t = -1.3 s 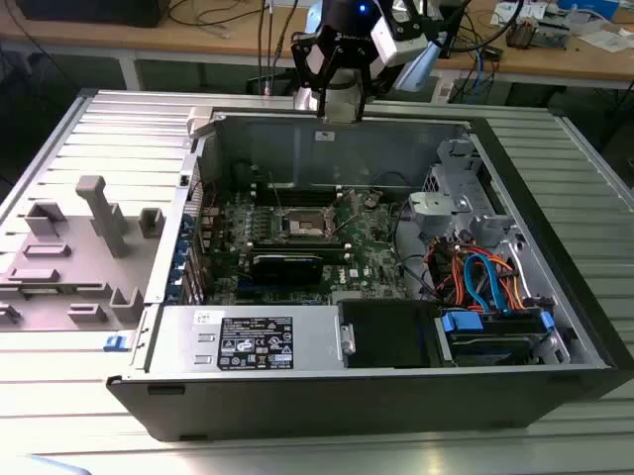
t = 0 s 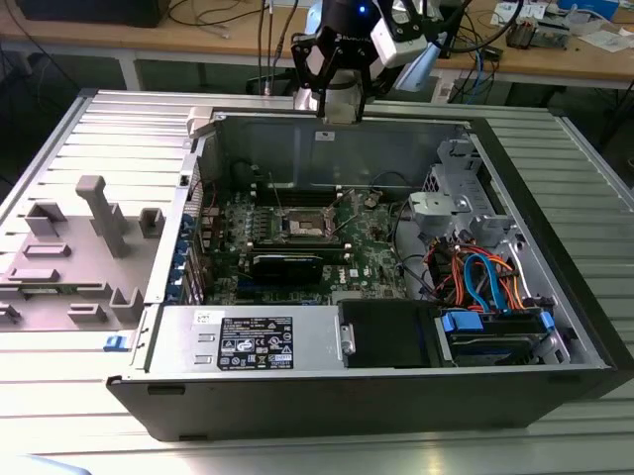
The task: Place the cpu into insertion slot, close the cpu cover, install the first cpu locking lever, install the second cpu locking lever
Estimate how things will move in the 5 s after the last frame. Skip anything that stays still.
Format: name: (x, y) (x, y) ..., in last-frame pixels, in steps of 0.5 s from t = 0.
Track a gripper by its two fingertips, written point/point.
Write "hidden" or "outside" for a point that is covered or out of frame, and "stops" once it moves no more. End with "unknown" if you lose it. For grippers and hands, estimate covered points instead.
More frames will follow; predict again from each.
silver CPU chip: (340, 113) (339, 117) (339, 122) (338, 126) (338, 128) (338, 128) (337, 129) (337, 131) (336, 135) stops
gripper: (355, 117)/(323, 115) (354, 125)/(322, 123) (354, 127)/(322, 125) (353, 129)/(322, 127) (353, 132)/(321, 130) (353, 133)/(321, 131) (352, 134)/(321, 132) (352, 134)/(321, 132) (351, 140)/(320, 138) stops

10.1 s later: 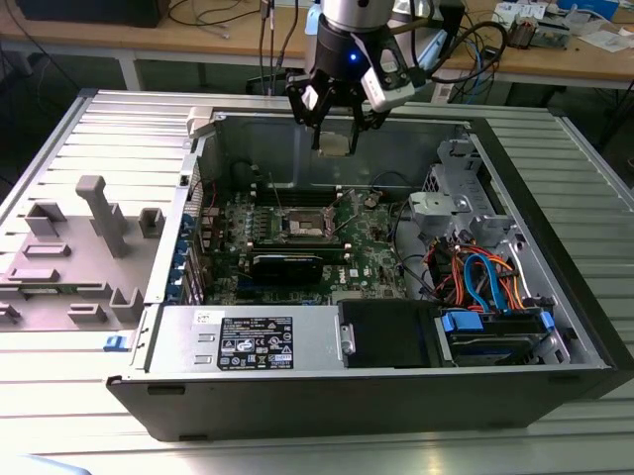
silver CPU chip: (334, 144) (334, 146) (333, 147) (333, 148) (332, 149) (331, 151) (330, 152) (329, 154) stops
gripper: (349, 149)/(318, 147) (349, 150)/(318, 148) (349, 150)/(317, 149) (348, 152)/(317, 150) (347, 155)/(316, 153) (346, 156)/(315, 154) (345, 158)/(313, 156) stops

